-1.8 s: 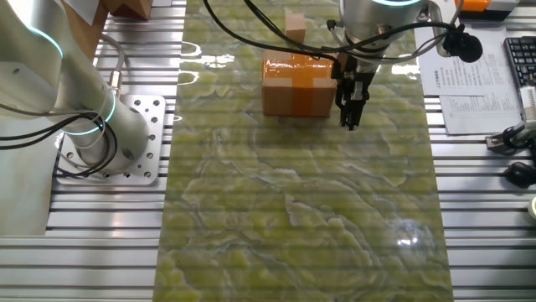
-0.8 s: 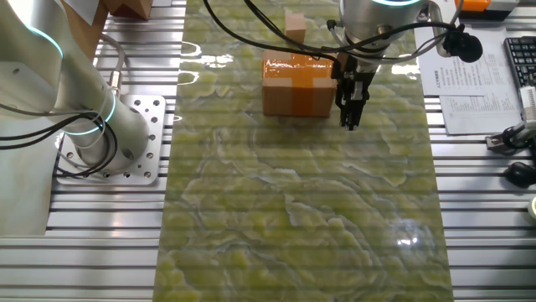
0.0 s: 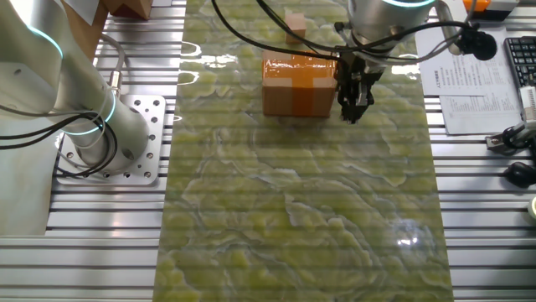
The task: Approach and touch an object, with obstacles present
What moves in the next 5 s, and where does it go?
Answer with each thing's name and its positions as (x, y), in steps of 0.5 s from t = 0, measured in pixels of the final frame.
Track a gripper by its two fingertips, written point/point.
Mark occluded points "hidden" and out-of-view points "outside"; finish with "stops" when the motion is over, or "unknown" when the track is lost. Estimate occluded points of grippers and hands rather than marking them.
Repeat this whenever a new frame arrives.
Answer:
gripper: (339, 88)/(345, 120) (339, 101)/(341, 111) (340, 106)/(340, 106) (340, 106)/(340, 106) (340, 106)/(340, 106) (340, 106)/(340, 106) (340, 106)/(340, 106) (340, 106)/(340, 106) (343, 105)/(343, 105) (346, 103)/(346, 103) (355, 93)/(355, 93)

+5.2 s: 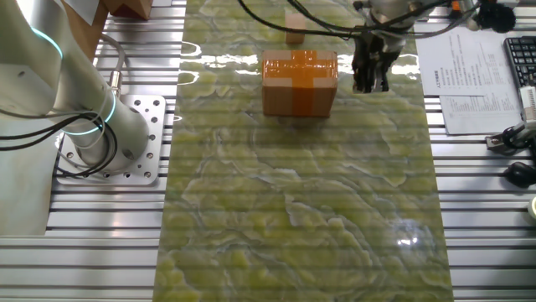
gripper: (358, 89)/(358, 89) (367, 69)/(367, 69) (375, 47)/(375, 47) (378, 38)/(378, 38) (378, 39)/(378, 39) (376, 39)/(376, 39) (364, 15)/(364, 15) (346, 5)/(346, 5) (348, 10)/(348, 10) (355, 20)/(355, 20) (357, 26)/(357, 26)

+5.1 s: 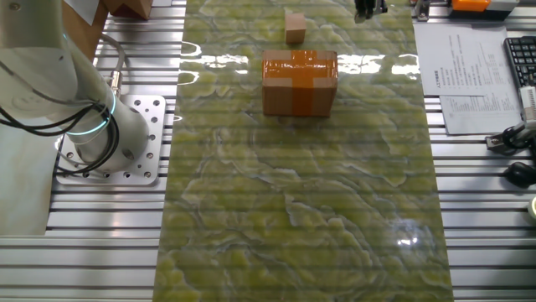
gripper: (356, 24)/(356, 24) (347, 20)/(347, 20) (345, 19)/(345, 19) (344, 20)/(344, 20) (330, 11)/(330, 11) (325, 8)/(325, 8) (325, 8)/(325, 8) (320, 17)/(320, 17) (315, 15)/(315, 15) (311, 14)/(311, 14) (309, 18)/(309, 18)

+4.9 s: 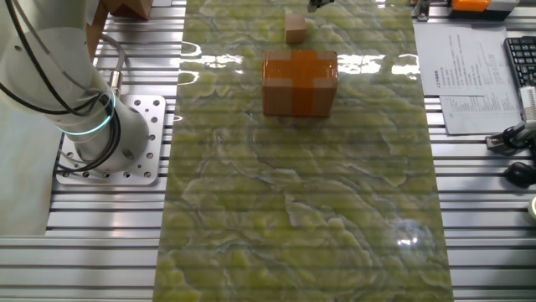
gripper: (310, 16)/(310, 16) (309, 17)/(309, 17) (308, 18)/(308, 18) (307, 19)/(307, 19) (306, 20)/(306, 20) (307, 14)/(307, 14) (312, 11)/(312, 11) (327, 11)/(327, 11) (343, 15)/(343, 15) stops

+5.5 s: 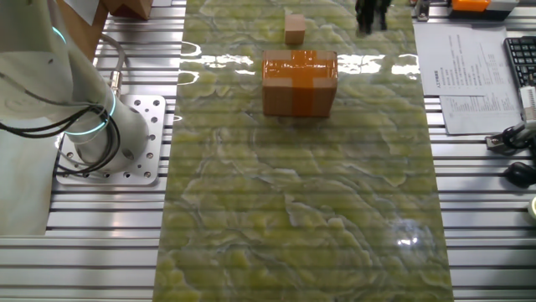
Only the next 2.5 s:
gripper: (361, 40)/(361, 40) (374, 68)/(374, 68) (373, 81)/(373, 81) (372, 80)/(372, 80) (381, 107)/(381, 107) (382, 123)/(382, 123)

